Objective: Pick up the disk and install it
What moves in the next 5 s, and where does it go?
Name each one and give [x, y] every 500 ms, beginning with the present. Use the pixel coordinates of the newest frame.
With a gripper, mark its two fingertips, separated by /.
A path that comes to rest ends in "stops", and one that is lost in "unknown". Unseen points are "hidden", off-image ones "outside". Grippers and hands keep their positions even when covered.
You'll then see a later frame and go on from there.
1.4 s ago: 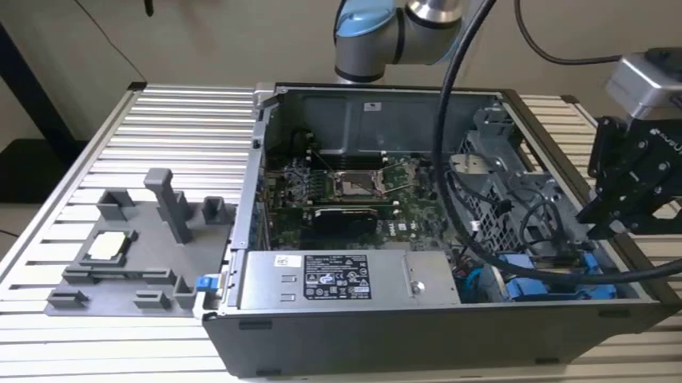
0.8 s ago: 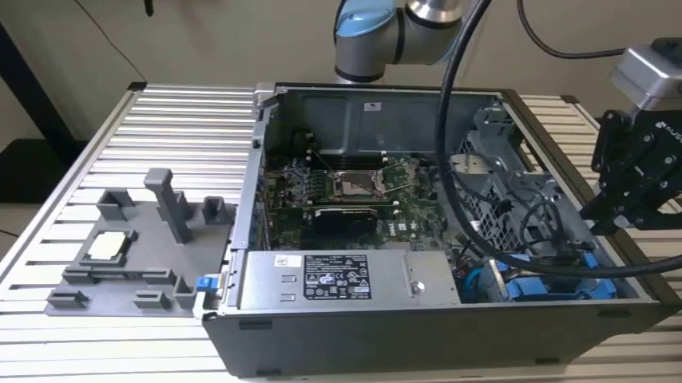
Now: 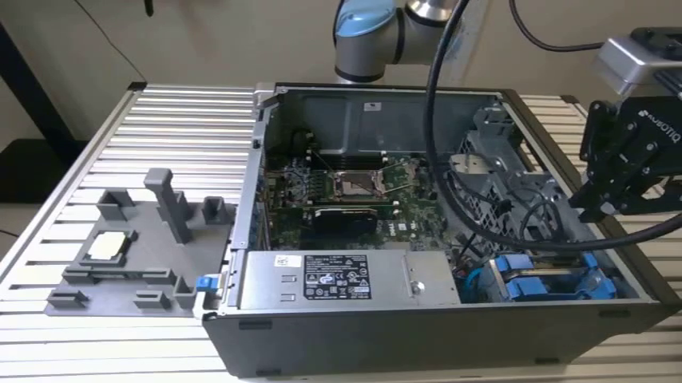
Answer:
gripper: [576, 202]/[585, 215] [564, 193]/[573, 206] [547, 193]/[555, 205] [528, 193]/[536, 206] [512, 193]/[519, 206] [507, 188]/[513, 200] [501, 182]/[508, 194] [504, 187]/[511, 198] stops

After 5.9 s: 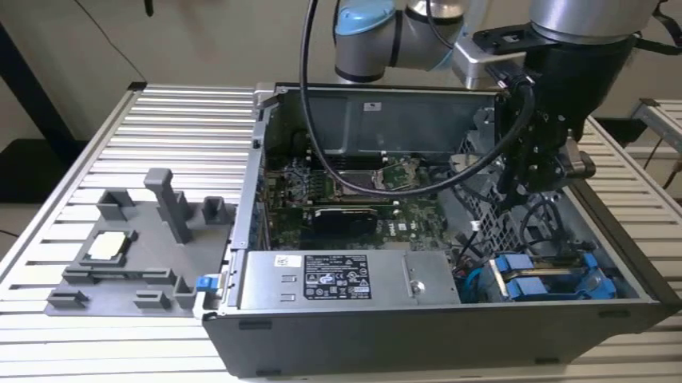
gripper: [507, 190]/[514, 201] [498, 188]/[505, 199] [501, 194]/[508, 204] [499, 197]/[506, 207] [499, 202]/[507, 212] [498, 202]/[505, 212] stops

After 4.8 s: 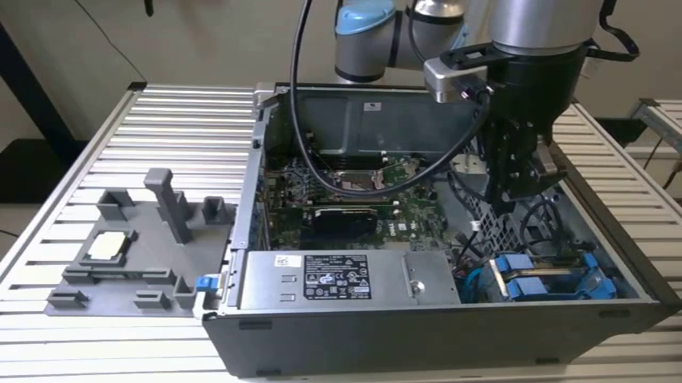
black internal cable: [491, 202] [493, 201] [493, 200] [494, 200] [497, 202] [503, 207] [509, 212] [515, 217] [522, 222] stops
gripper: [495, 200]/[502, 210] [497, 202]/[501, 207] [498, 203]/[500, 207] [498, 204]/[501, 207] [501, 205]/[504, 208] [511, 210]/[513, 214] [521, 219]/[524, 223] [531, 229]/[535, 233] [540, 239]/[544, 243] [545, 244]/[549, 248] [545, 244]/[549, 249]

